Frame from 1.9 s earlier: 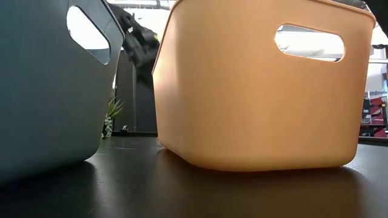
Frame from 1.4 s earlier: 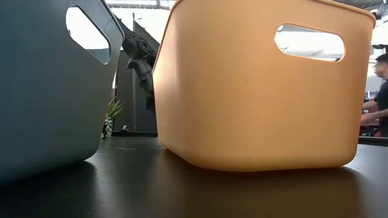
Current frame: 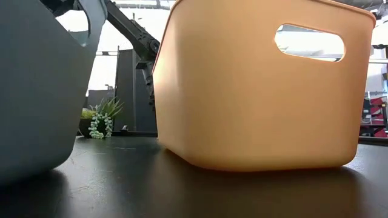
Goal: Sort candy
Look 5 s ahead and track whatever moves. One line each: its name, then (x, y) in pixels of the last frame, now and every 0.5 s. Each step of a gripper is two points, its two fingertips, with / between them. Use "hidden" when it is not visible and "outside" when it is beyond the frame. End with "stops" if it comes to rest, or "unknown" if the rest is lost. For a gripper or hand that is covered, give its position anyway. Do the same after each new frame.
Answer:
gray-blue plastic bin: (35, 86) (37, 85) (38, 85) (38, 85) (38, 85) (38, 85) (40, 87) (45, 92) stops
left gripper: (165, 130)/(171, 126) (164, 127)/(169, 124) (165, 96)/(170, 93) (164, 82)/(170, 78) (169, 109)/(175, 105) (172, 127)/(178, 122) (172, 131)/(178, 126) (170, 136)/(176, 132) (171, 136)/(176, 133) (172, 123)/(176, 121) (171, 92)/(175, 90)

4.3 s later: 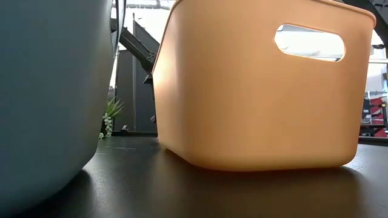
left gripper: (172, 136)/(176, 133) (172, 105)/(175, 102) (171, 74)/(175, 72) (161, 53)/(165, 51) (152, 52)/(156, 50) (150, 78)/(153, 75) outside outside outside outside outside

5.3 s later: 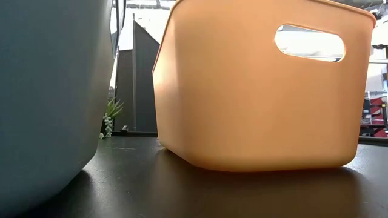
left gripper: outside outside outside outside outside outside (121, 38)/(123, 26) (134, 39)/(131, 26) (147, 43)/(144, 30) (153, 43)/(151, 29) (153, 40)/(152, 26)

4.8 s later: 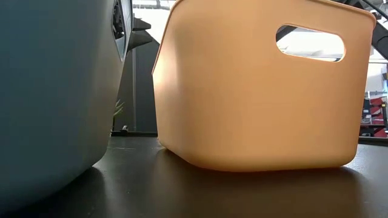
left gripper: (153, 40)/(152, 26) (153, 40)/(152, 26) (152, 45)/(151, 33) (152, 47)/(150, 35) (152, 47)/(150, 35) (152, 48)/(150, 38) (154, 56)/(154, 45) (159, 67)/(160, 53) outside outside outside

